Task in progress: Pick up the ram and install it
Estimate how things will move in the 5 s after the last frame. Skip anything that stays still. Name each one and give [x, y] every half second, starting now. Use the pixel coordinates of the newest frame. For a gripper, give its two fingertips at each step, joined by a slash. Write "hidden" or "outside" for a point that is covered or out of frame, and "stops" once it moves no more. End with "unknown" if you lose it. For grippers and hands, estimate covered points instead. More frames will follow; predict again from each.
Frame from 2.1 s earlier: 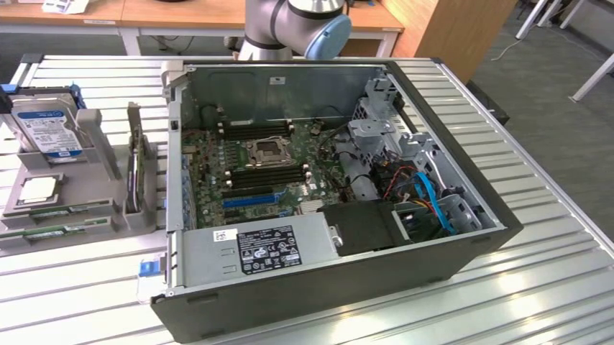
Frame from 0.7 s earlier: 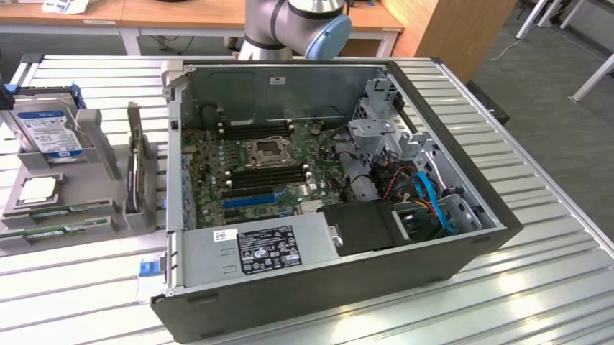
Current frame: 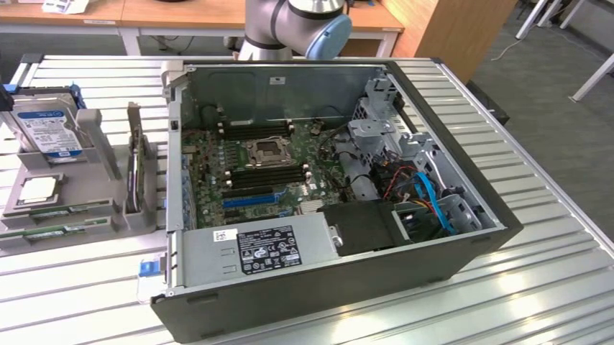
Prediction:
black robot gripper: [6, 107]/[0, 111] [6, 107]/[0, 111] [6, 107]/[0, 111] [6, 108]/[0, 113] [6, 109]/[0, 114] [6, 111]/[0, 116] [7, 113]/[0, 117] [10, 118]/[1, 122] [13, 124]/[2, 128] [15, 130]/[3, 133] [19, 136]/[6, 139]

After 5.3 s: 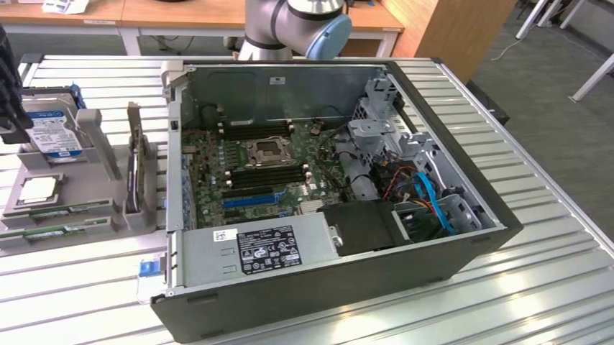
black robot gripper: [21, 139]/[8, 142] [25, 145]/[11, 147] [29, 150]/[14, 151] [32, 154]/[18, 156] [35, 158]/[21, 160] [37, 162]/[23, 164] [40, 166]/[25, 168] [42, 170]/[27, 172] [44, 173]/[30, 175] [46, 176]/[32, 178] [48, 179]/[34, 181]

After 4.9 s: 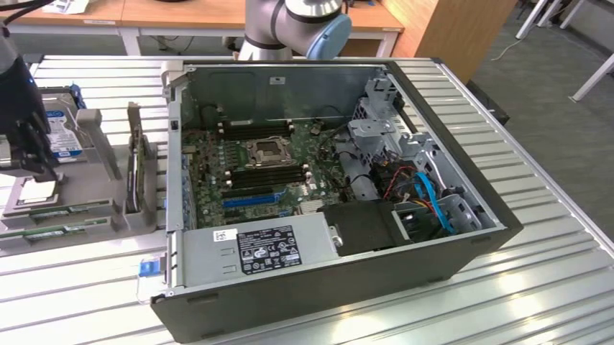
black robot gripper: [48, 178]/[34, 180] [49, 180]/[35, 182] [50, 182]/[36, 184] [51, 184]/[37, 186] [51, 184]/[37, 187] [51, 185]/[37, 187] [51, 185]/[37, 188] [51, 186]/[37, 190] [50, 187]/[37, 192] stops

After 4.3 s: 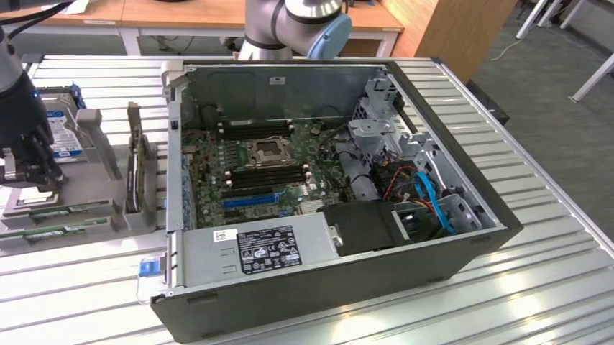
black robot gripper: [50, 188]/[37, 193] [50, 190]/[37, 195] [49, 192]/[37, 197] [49, 194]/[37, 200] [48, 197]/[37, 202] [48, 199]/[38, 205] [47, 202]/[38, 207] [46, 204]/[38, 209] stops

